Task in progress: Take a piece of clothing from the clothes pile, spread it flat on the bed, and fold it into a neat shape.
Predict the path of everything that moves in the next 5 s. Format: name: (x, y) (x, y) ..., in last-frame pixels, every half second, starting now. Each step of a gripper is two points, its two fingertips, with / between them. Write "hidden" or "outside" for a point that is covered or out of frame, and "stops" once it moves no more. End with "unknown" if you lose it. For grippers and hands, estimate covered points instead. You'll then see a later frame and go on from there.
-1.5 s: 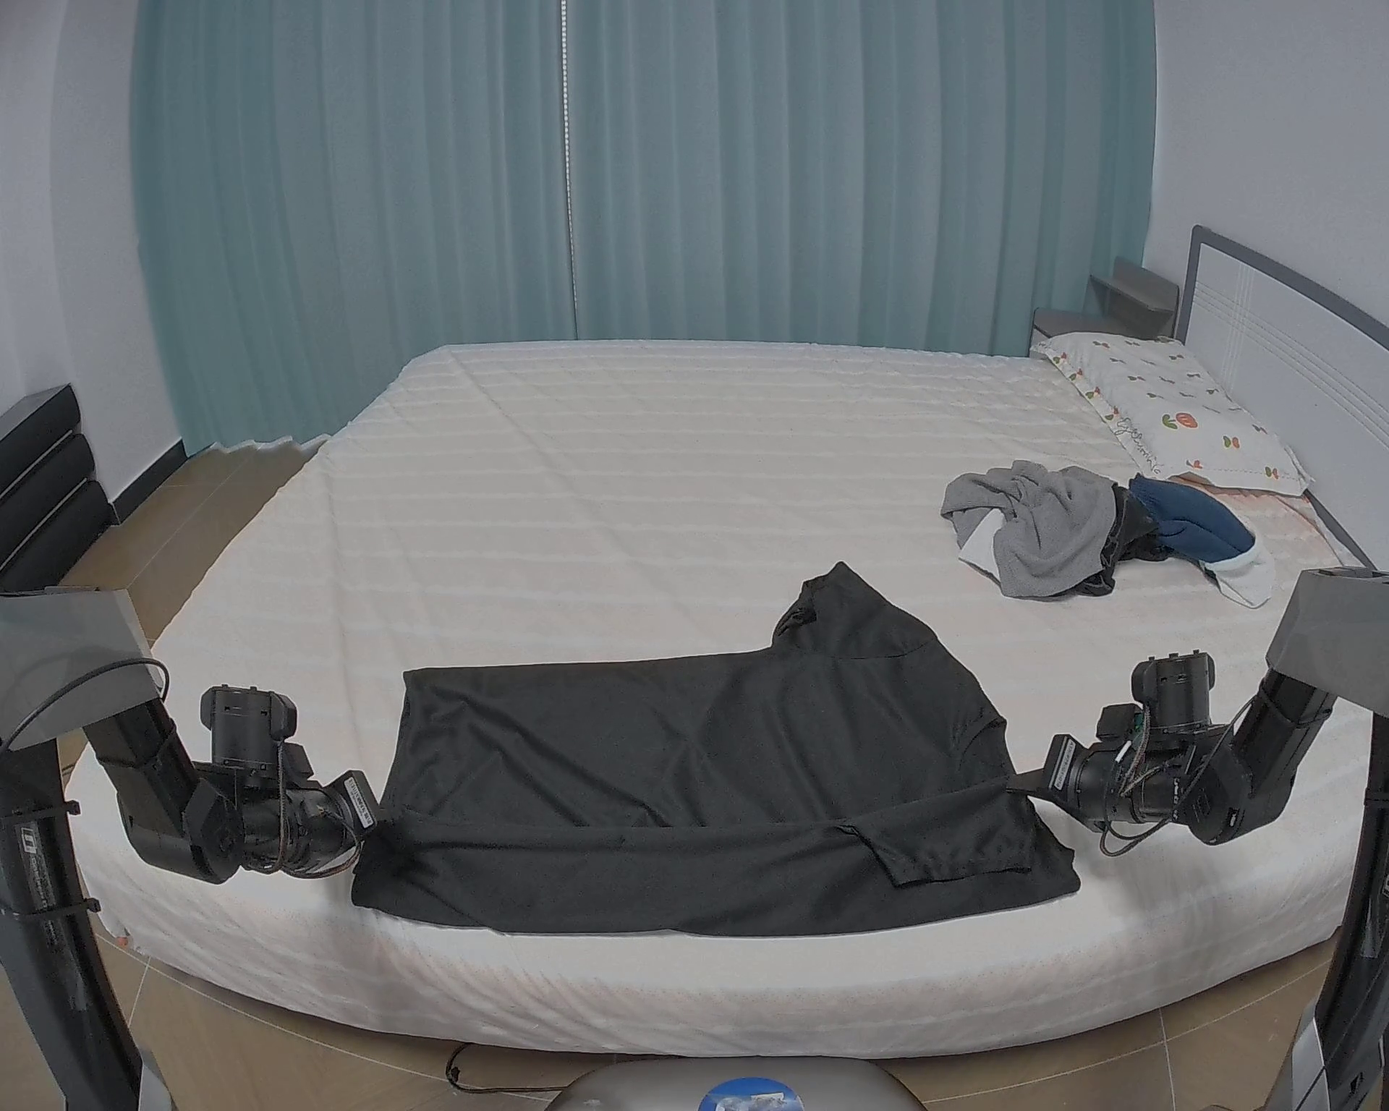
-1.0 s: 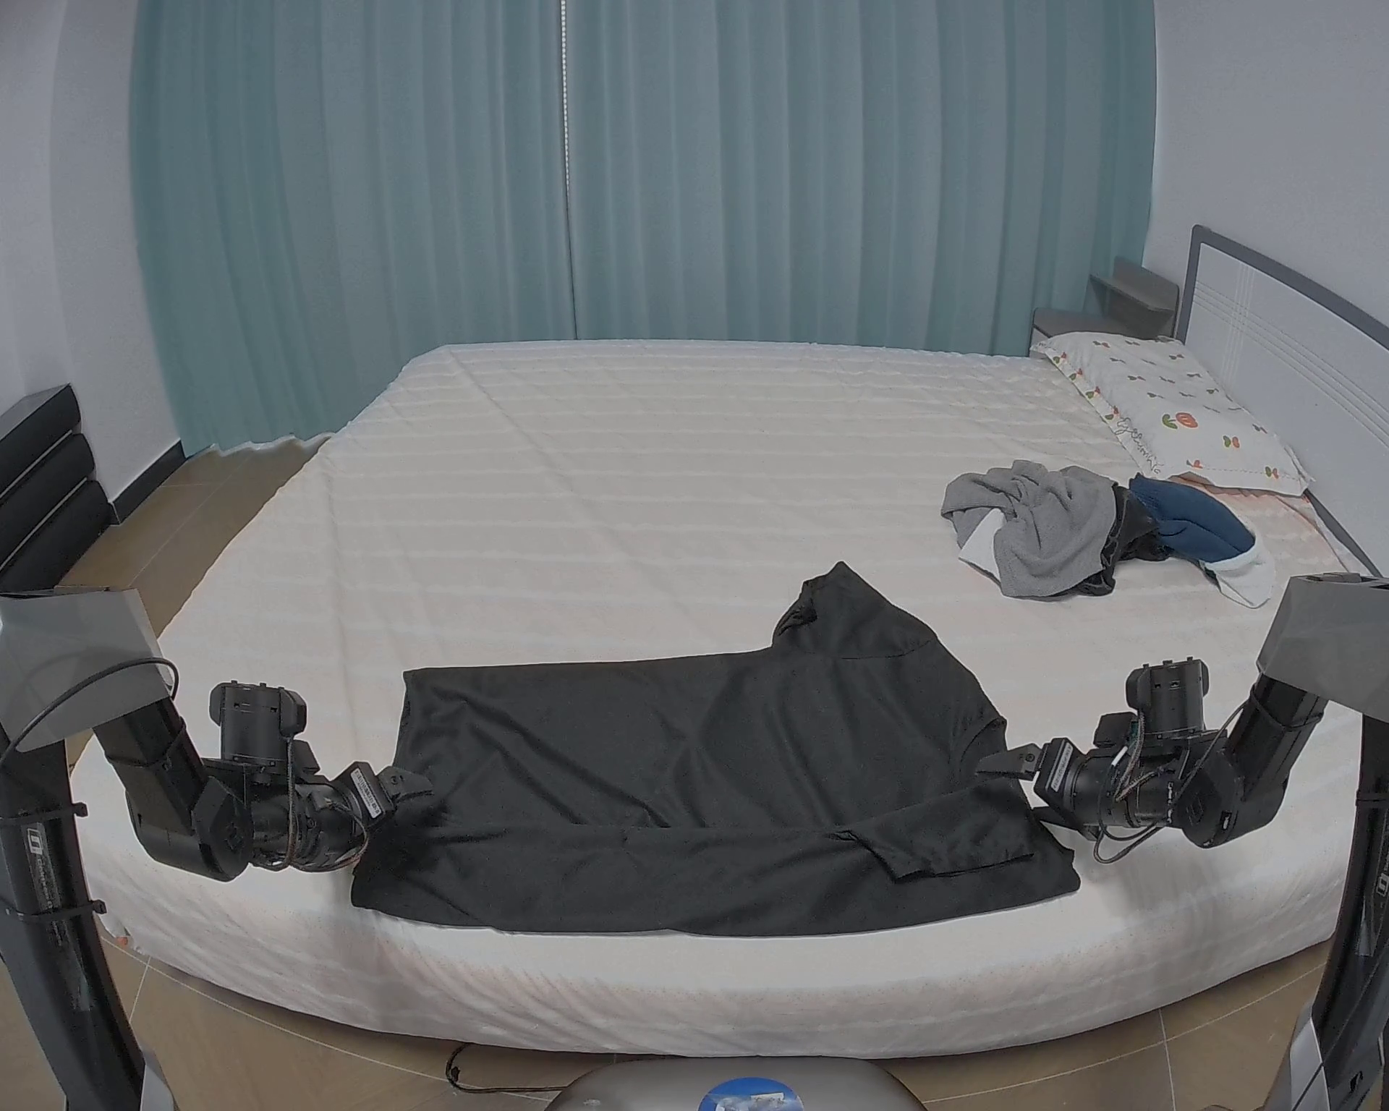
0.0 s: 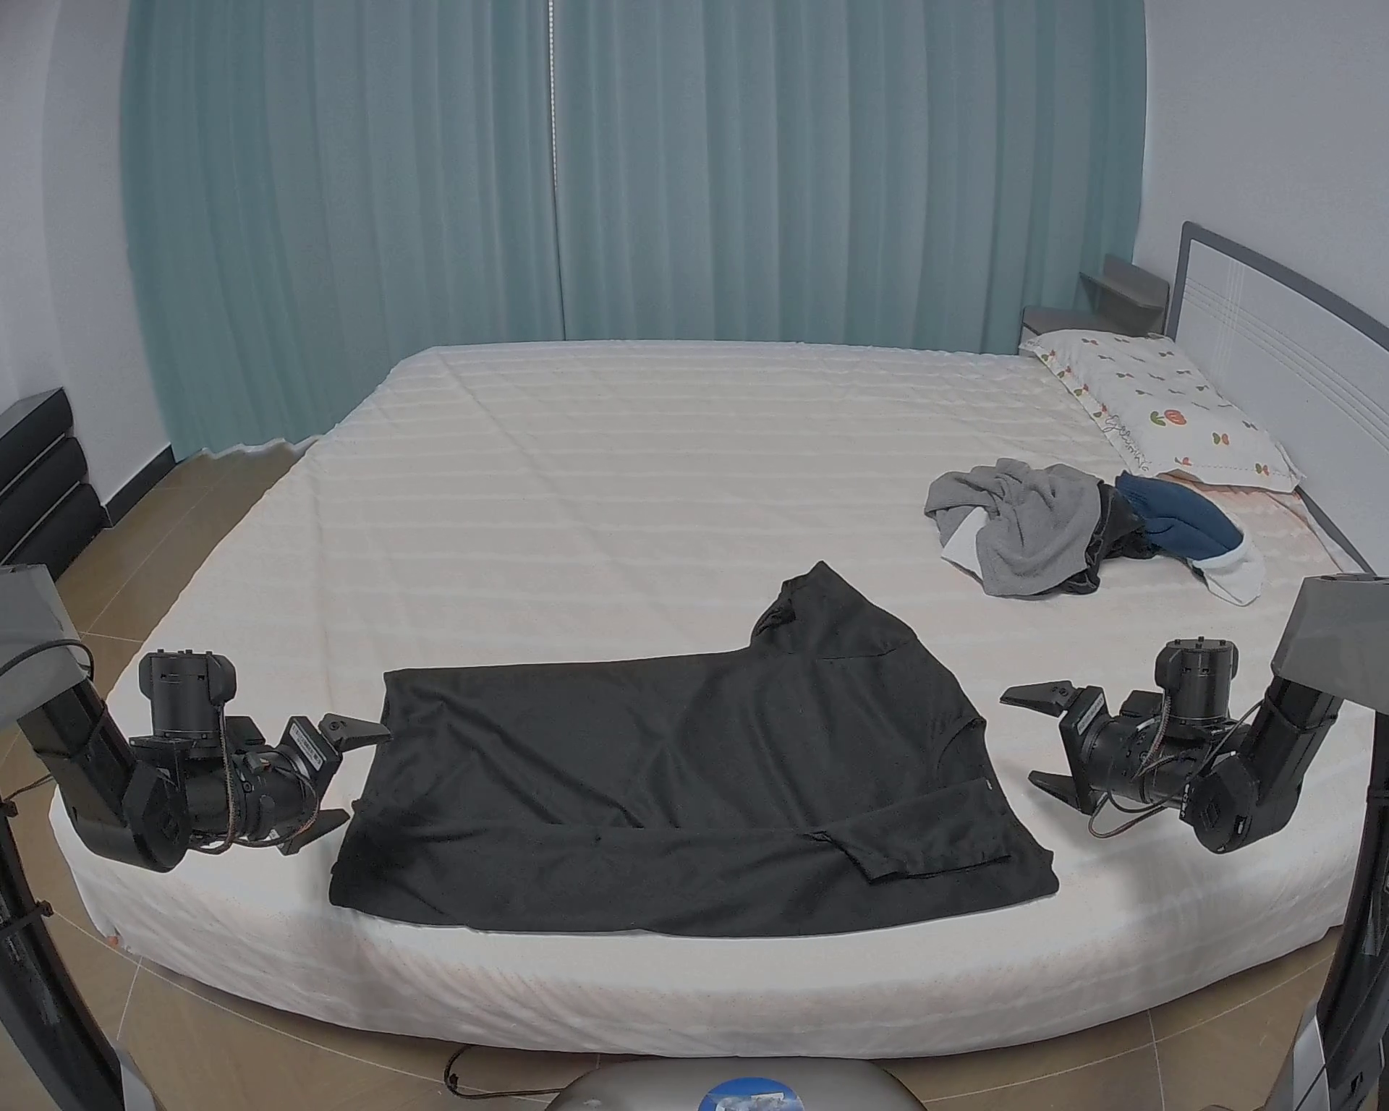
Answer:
black T-shirt: (708, 781) (718, 786) (729, 791) (734, 820) (736, 848) stops
robot's left gripper: (344, 813)/(384, 735) (340, 809)/(381, 732) (339, 809)/(380, 733) (338, 807)/(378, 730) (342, 799)/(383, 723) (368, 715)/(411, 644) (389, 746)/(444, 691) (402, 742)/(432, 714) (402, 716)/(405, 713) stops
robot's right gripper: (1009, 689)/(1034, 766) (1010, 690)/(1035, 767) (1011, 690)/(1037, 767) (1016, 684)/(1042, 760) (1021, 684)/(1046, 760) (1021, 688)/(1046, 764) (1007, 710)/(1035, 783) (1002, 717)/(1032, 788) (998, 669)/(1036, 741) (926, 647)/(992, 684) (898, 627)/(964, 659)

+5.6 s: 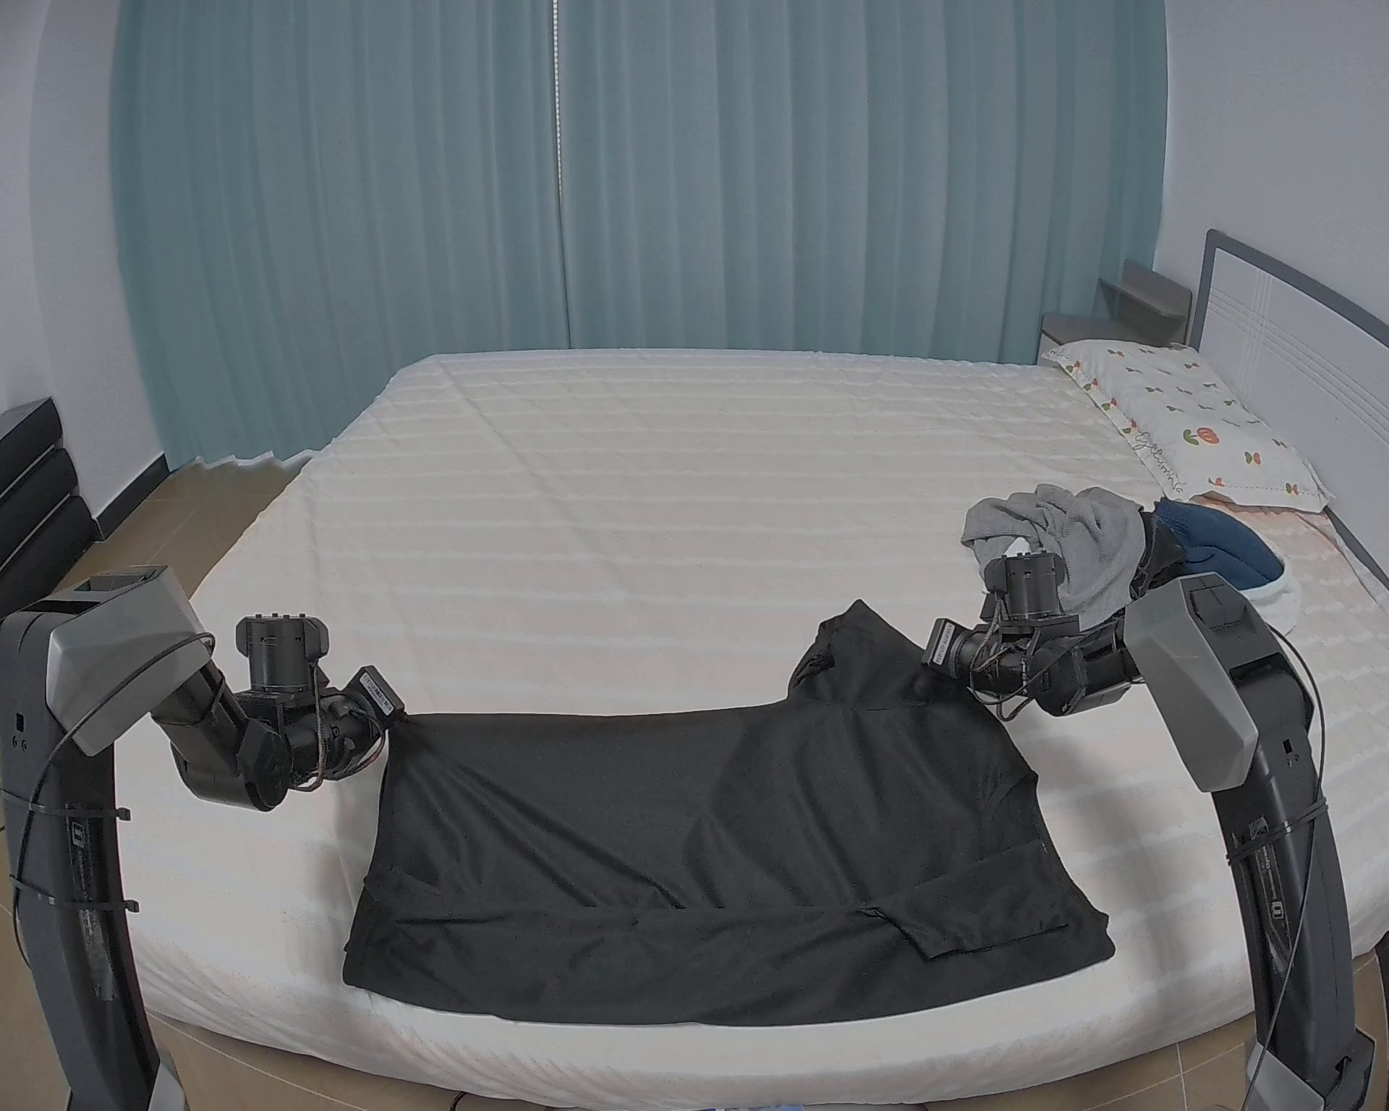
black T-shirt: (731, 844) (729, 840) (726, 835) (723, 831) (723, 850) (724, 879) (727, 897) stops
robot's left gripper: (395, 713)/(398, 709) (381, 690)/(384, 686) (364, 680)/(367, 676) (365, 690)/(368, 686) (356, 705)/(359, 701) (354, 765)/(359, 762) (366, 847)/(371, 845) (332, 878)/(405, 847) (334, 811)/(396, 753) (359, 831)/(418, 773) (372, 833)/(416, 791)
robot's right gripper: (934, 647)/(937, 649) (957, 619)/(960, 622) (973, 587)/(976, 590) (985, 608)/(989, 610) (1005, 653)/(1008, 656) (1034, 731)/(1037, 733) (1040, 825)/(1045, 827) (1003, 787)/(1071, 821) (989, 718)/(1039, 785) (983, 737)/(1030, 806) (984, 745)/(1031, 813)

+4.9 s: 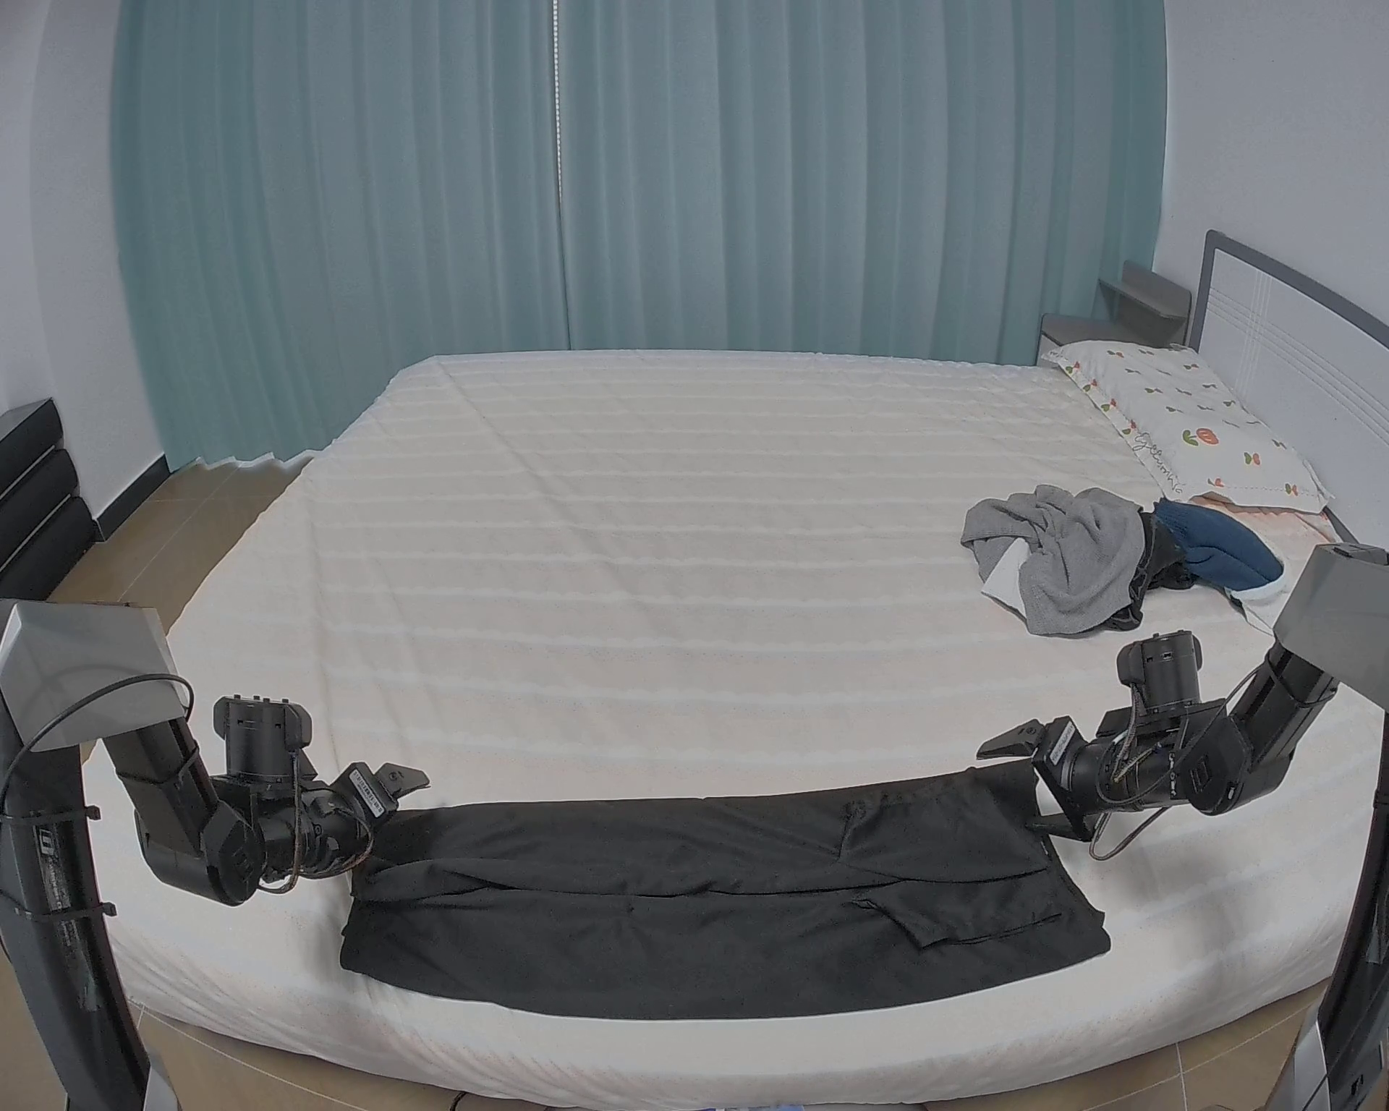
robot's left gripper: (365, 838)/(423, 784) (383, 807)/(387, 803) (375, 791)/(379, 787) (377, 796)/(381, 792) (378, 799)/(382, 796) (376, 800)/(384, 792) (354, 820)/(408, 761) (352, 825)/(407, 767) (352, 830)/(407, 772) (343, 837)/(397, 778) (330, 867)/(389, 808)
robot's right gripper: (984, 744)/(1031, 812) (990, 748)/(1037, 815) (1005, 735)/(1049, 802) (1008, 725)/(1052, 789) (1017, 758)/(1020, 761) (1021, 745)/(1027, 753) (986, 710)/(1035, 765) (964, 764)/(1018, 802) (1011, 809)/(1015, 810) (1000, 792)/(1042, 815) (1023, 735)/(1077, 784)

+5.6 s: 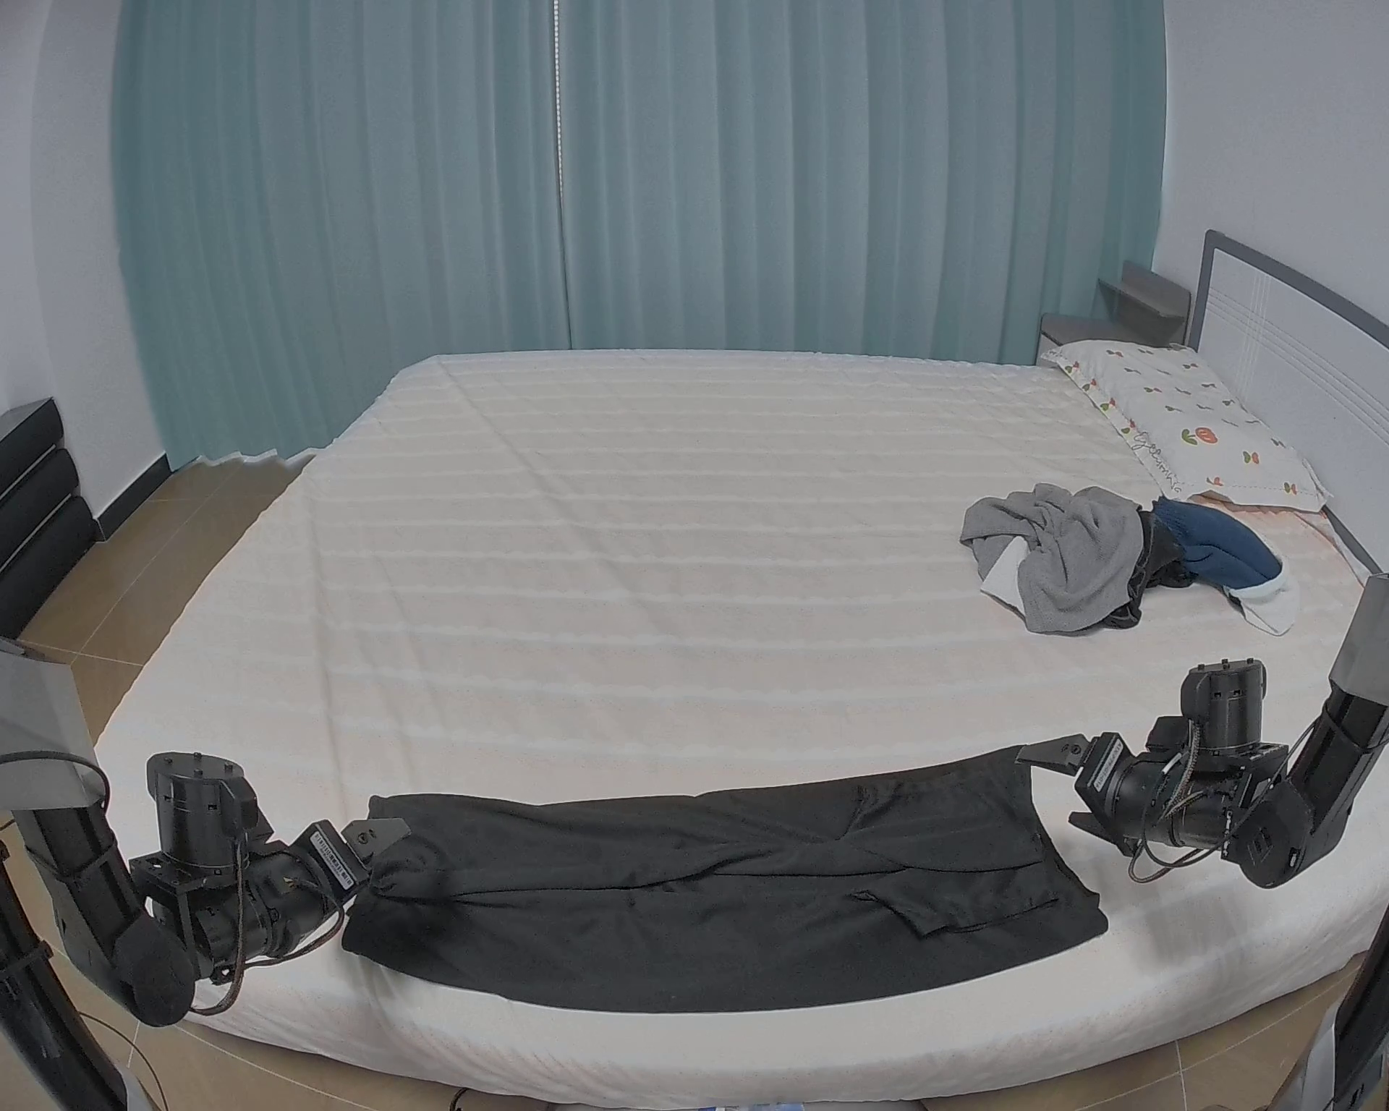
black T-shirt: (727, 890) (727, 861) (727, 859) (727, 859) (727, 859) (727, 859) (727, 859) (727, 859) (723, 857) (714, 805) (714, 798)
robot's left gripper: (341, 891)/(407, 833) (381, 869)/(441, 800) (425, 891)/(486, 820) (377, 864)/(419, 813) (365, 833)/(368, 829) (360, 800)/(363, 796) (360, 799)/(363, 794) (360, 796)/(363, 792) (355, 740)/(357, 736) (351, 668)/(354, 663) (354, 669)/(357, 665)
robot's right gripper: (1024, 747)/(1073, 808) (1018, 752)/(1066, 813) (1016, 757)/(1065, 818) (1013, 758)/(1062, 820) (990, 773)/(1043, 835) (964, 775)/(1018, 843) (949, 763)/(999, 839) (970, 789)/(979, 803) (984, 730)/(986, 734) (984, 626)/(986, 630) (988, 599)/(990, 604)

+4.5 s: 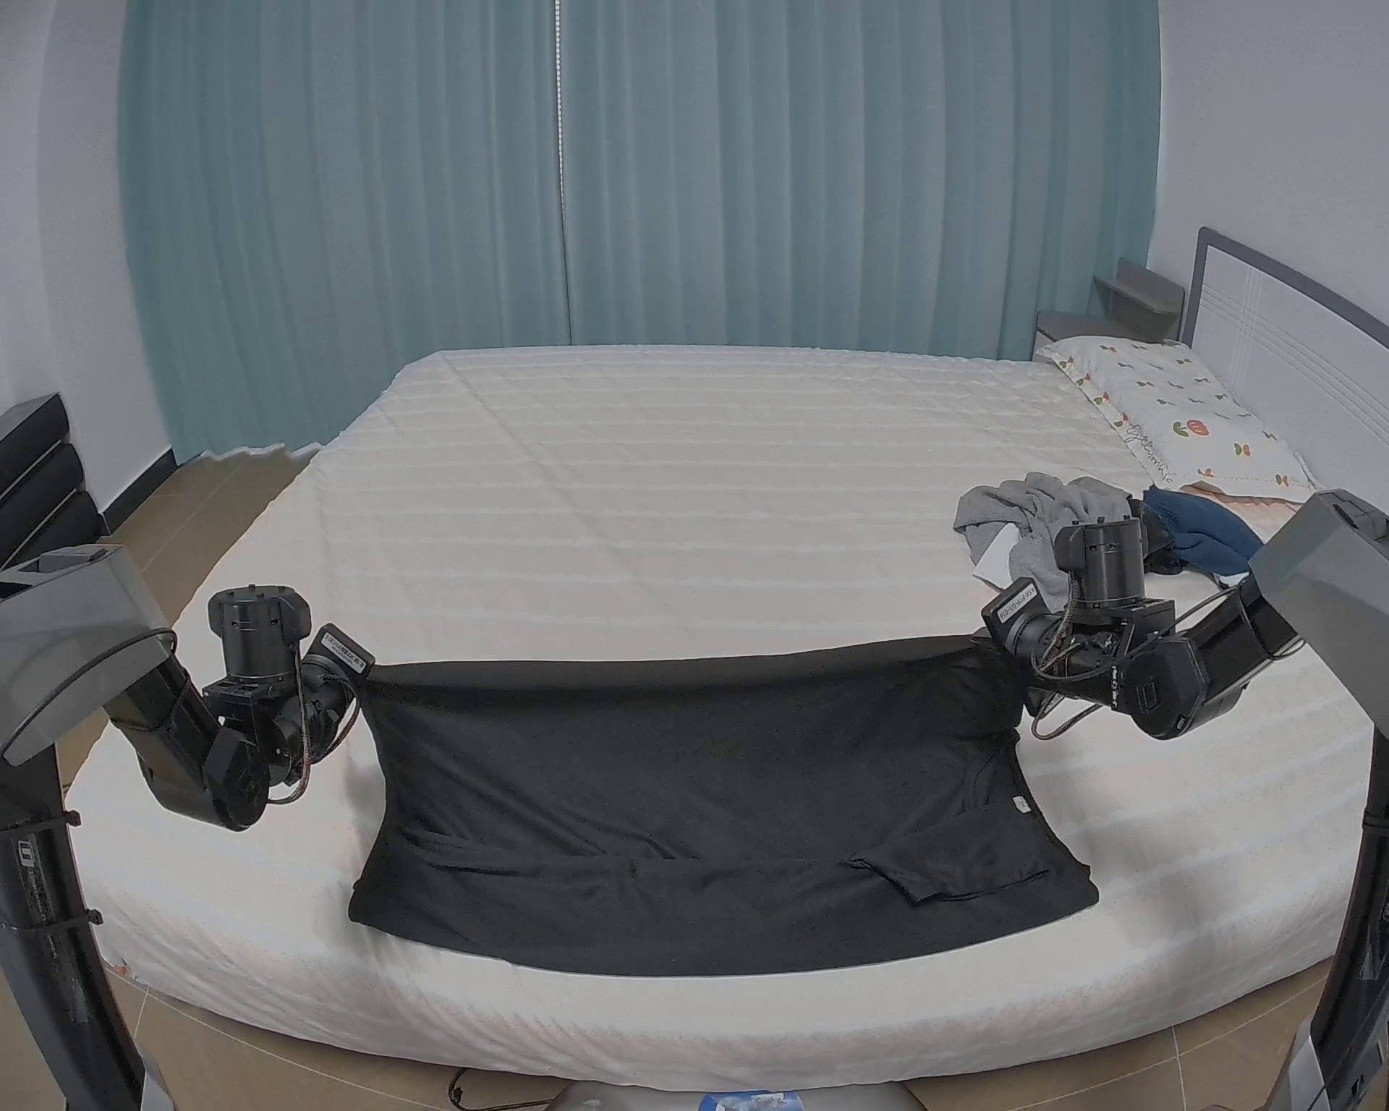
black T-shirt: (714, 805) (714, 798) (713, 796) (711, 795) (710, 794) (718, 829) (724, 849) stops
robot's left gripper: (351, 668)/(354, 663) (354, 669)/(357, 665) (355, 665)/(359, 662) (351, 646)/(354, 642) (351, 645)/(355, 642) (346, 710)/(350, 707) (366, 808)/(370, 806) (337, 830)/(399, 800) (328, 775)/(391, 715) (367, 780)/(424, 717) (390, 767)/(393, 763)
robot's right gripper: (984, 626)/(986, 630) (988, 599)/(990, 604) (1014, 609)/(1016, 614) (997, 593)/(999, 597) (976, 595)/(978, 599) (993, 675)/(996, 679) (987, 775)/(990, 777) (966, 756)/(1014, 800) (1004, 670)/(1057, 736) (1013, 689)/(1059, 759) (1005, 682)/(1048, 751)

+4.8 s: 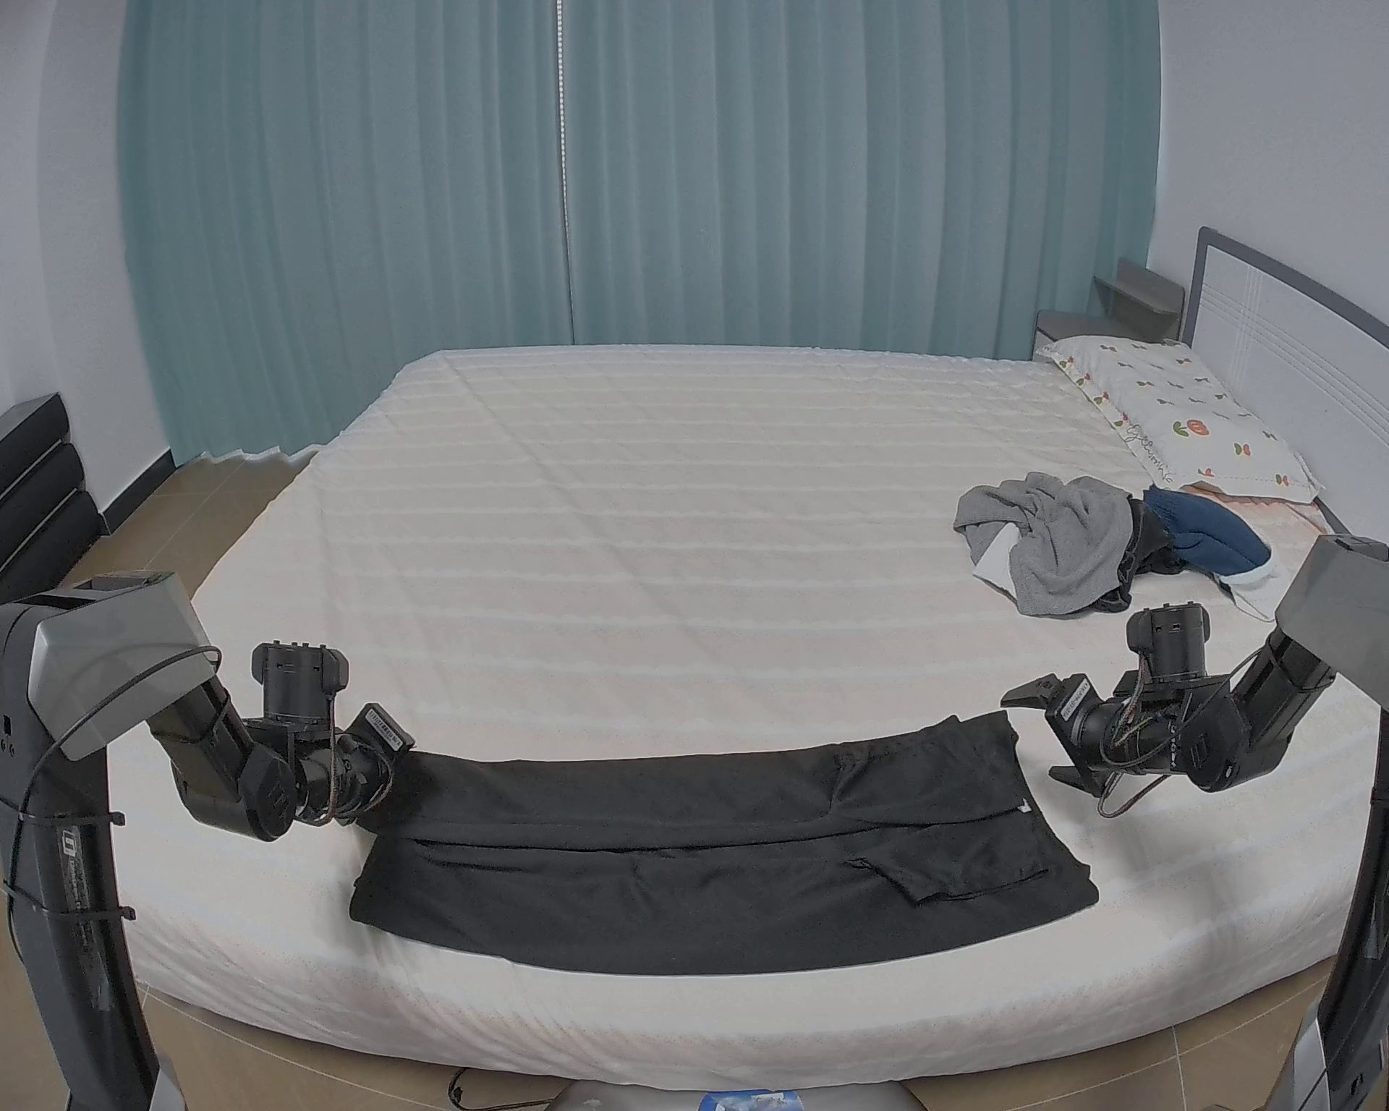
black T-shirt: (725, 851) (725, 851) (725, 851) (725, 851) (725, 851) (724, 835) (723, 822) stops
robot's left gripper: (391, 767)/(403, 751) (377, 765)/(380, 761) (378, 765)/(380, 761) (378, 771)/(384, 761) (353, 800)/(402, 731) (331, 834)/(381, 762) (336, 861)/(381, 786) (339, 873)/(385, 799) stops
robot's right gripper: (1009, 691)/(1053, 760) (991, 678)/(1033, 748) (989, 704)/(1017, 749) (1008, 722)/(1013, 731) (1011, 674)/(1043, 752) (1000, 710)/(1035, 798) (961, 772)/(1006, 850) (955, 786)/(1002, 862) (954, 800)/(989, 851) (978, 824)/(981, 828) (980, 853)/(984, 856)

